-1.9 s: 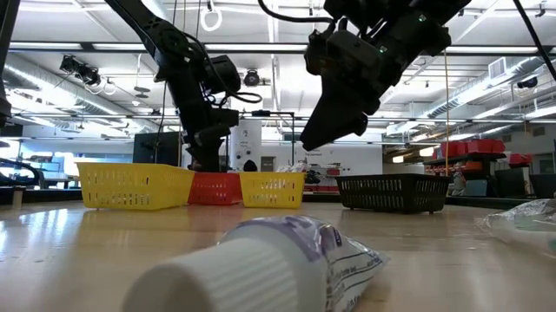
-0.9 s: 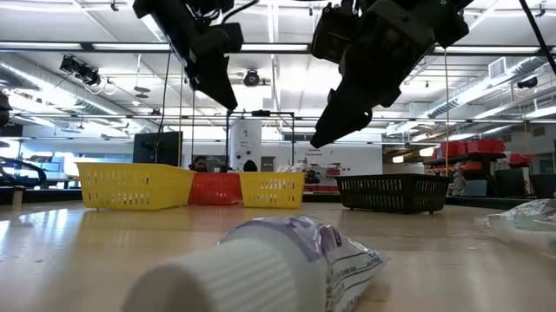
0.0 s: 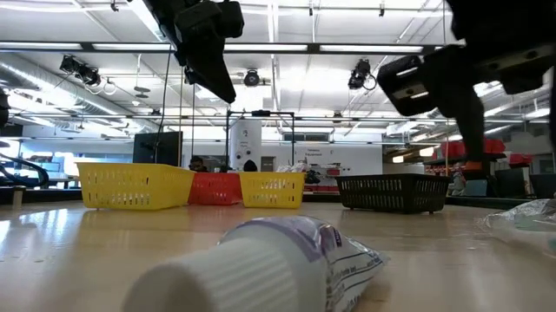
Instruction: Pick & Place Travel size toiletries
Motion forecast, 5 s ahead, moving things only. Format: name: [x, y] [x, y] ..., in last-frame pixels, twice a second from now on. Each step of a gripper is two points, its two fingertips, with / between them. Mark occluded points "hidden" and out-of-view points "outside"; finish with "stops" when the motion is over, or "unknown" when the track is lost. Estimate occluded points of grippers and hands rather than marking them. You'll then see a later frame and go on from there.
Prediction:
white and purple toothpaste tube: [265, 271] [265, 271] [265, 271] [276, 267] [315, 267] [339, 267] stops
wrapped green and white toothbrush: [532, 226] [535, 226] [499, 239] [358, 133] [319, 139] [290, 152] [278, 169] [275, 174] stops
robot's left gripper: [232, 101]/[234, 98] [232, 101]/[234, 98] [231, 100]/[232, 96] [217, 58]/[218, 55] [212, 65]/[214, 63] [211, 65]/[214, 63] [211, 65]/[214, 63] [211, 66]/[213, 64] [212, 68]/[214, 66] [219, 89]/[220, 87] [229, 79]/[228, 75]
robot's right gripper: [544, 152]/[467, 160] outside/[488, 231] [507, 258]/[478, 253] [370, 145]/[365, 145] [280, 86]/[281, 88] [283, 149]/[285, 150] [274, 165]/[282, 168] [262, 139]/[273, 144] [247, 106]/[250, 117] [268, 125]/[268, 136] [294, 145]/[292, 154]

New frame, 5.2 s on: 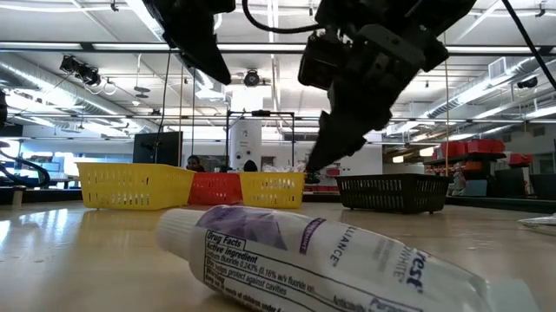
small silvery toiletry packet: [543, 222] [543, 222] [543, 222] [543, 222] [543, 222] hidden [412, 146] [311, 67] [282, 54] [266, 64] [257, 63]
robot's left gripper: [229, 81]/[228, 77] [239, 96]/[238, 93] [239, 96]/[237, 93] [238, 96]/[237, 93] [238, 96]/[237, 94] [238, 96]/[237, 93] [257, 80]/[257, 77] [238, 33]/[237, 28] [239, 49]/[238, 43] [243, 68]/[242, 60] [245, 70]/[243, 53]
robot's right gripper: [313, 161]/[310, 169] [424, 157]/[425, 168] [508, 156]/[531, 165] [530, 187]/outside [546, 232]/outside [554, 237]/outside [365, 129]/[367, 133] [308, 43]/[309, 46] [283, 33]/[283, 37] [267, 44]/[268, 48] [263, 36]/[263, 40]

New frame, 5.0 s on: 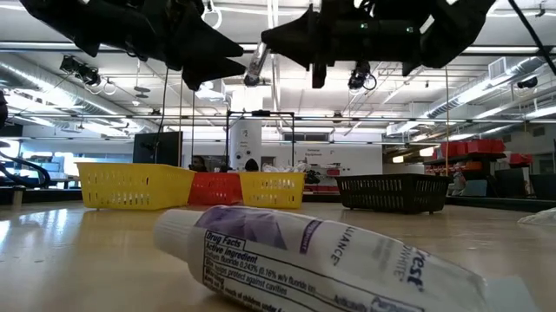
small silvery toiletry packet: [257, 63] [244, 63] [227, 73] [206, 100] [172, 133] hidden hidden hidden hidden hidden hidden
robot's left gripper: [245, 70]/[243, 53] [245, 72]/[244, 56] [244, 70]/[244, 66] [232, 100]/[232, 96] [152, 159]/[155, 157] [132, 189]/[136, 188] [155, 169]/[160, 166] [225, 99]/[224, 88] [264, 89]/[253, 72] [249, 65]/[227, 35] [283, 27]/outside
robot's right gripper: [263, 36]/[263, 40] [240, 36]/[240, 40] [239, 41]/[240, 44] [240, 39]/[243, 49] [243, 77]/[250, 87] [244, 82]/[250, 90] [246, 92]/[251, 98] [247, 97]/[252, 103] [240, 44]/[240, 58] outside outside

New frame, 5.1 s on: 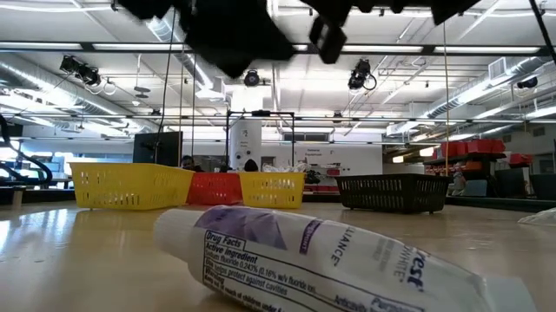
white and purple toothpaste tube: [339, 267] [339, 267] [340, 267] [343, 267] [347, 253] [335, 181] [280, 125] [232, 146] [206, 169] hidden hidden
robot's left gripper: [290, 49]/outside [263, 203]/[192, 196] [236, 267]/[158, 298] [223, 272]/[175, 292] [218, 274]/[189, 286] [258, 173]/[250, 171] [253, 129]/[254, 130] [216, 140]/[217, 143] [190, 165]/[193, 168] [212, 166]/[217, 171] [235, 127]/[241, 130]
robot's right gripper: outside [430, 94]/[424, 108] [549, 151]/[546, 158] outside/[554, 162] outside/[554, 162] outside/[554, 162] [554, 153]/[552, 159] [554, 153]/[551, 159] [533, 150]/[532, 157] [507, 154]/[505, 158] outside

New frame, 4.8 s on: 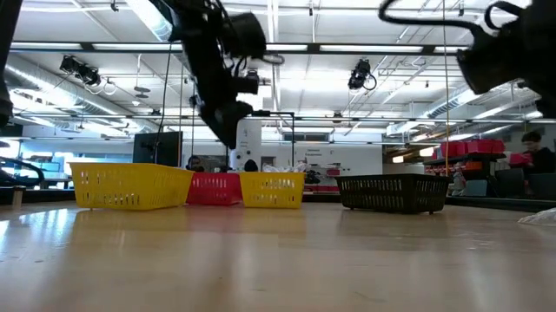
wrapped blue and white toothbrush: [546, 218] [546, 218] [552, 206] [546, 203] [482, 152] [396, 90] [343, 78] [331, 67] [327, 63] [299, 86] [284, 106]
robot's left gripper: [227, 145]/[232, 149] [239, 116]/[244, 118] [236, 107]/[236, 107] [231, 101]/[230, 99] [256, 85]/[255, 82] [286, 45]/[284, 34] [308, 19]/outside [316, 12]/outside [315, 6]/outside [303, 22]/[303, 19] [293, 60]/[294, 59]
robot's right gripper: outside outside outside outside [448, 145]/[448, 147] [361, 68]/[360, 71] [323, 58]/[323, 61] [306, 31]/[305, 34] [305, 30]/[305, 33] [318, 59]/[318, 65] [345, 102]/[346, 108]

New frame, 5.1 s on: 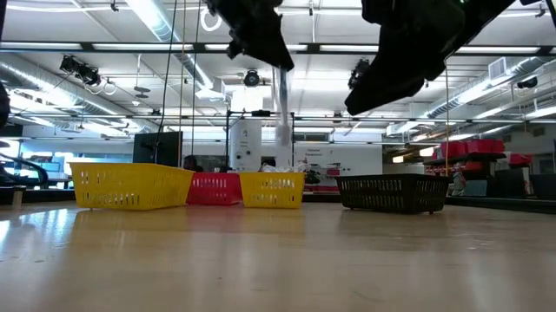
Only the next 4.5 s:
wrapped blue and white toothbrush: [283, 108] [270, 137] [263, 157] [276, 167] stops
robot's left gripper: [290, 67]/[291, 66] [274, 105]/[276, 104] [267, 133]/[270, 132] [261, 139]/[268, 136] [263, 135]/[271, 132] [242, 70]/[243, 70] [207, 19]/[207, 19] [162, 25]/[162, 25] [132, 18]/[131, 18] [128, 10]/[127, 9]
robot's right gripper: [348, 106]/[350, 112] [353, 114]/[354, 117] [359, 118]/[358, 121] [359, 119]/[358, 121] [348, 108]/[349, 111] [322, 45]/[322, 45] [364, 4]/[364, 4] [399, 14]/[399, 14] [429, 16]/[429, 16] [438, 36]/[438, 36]

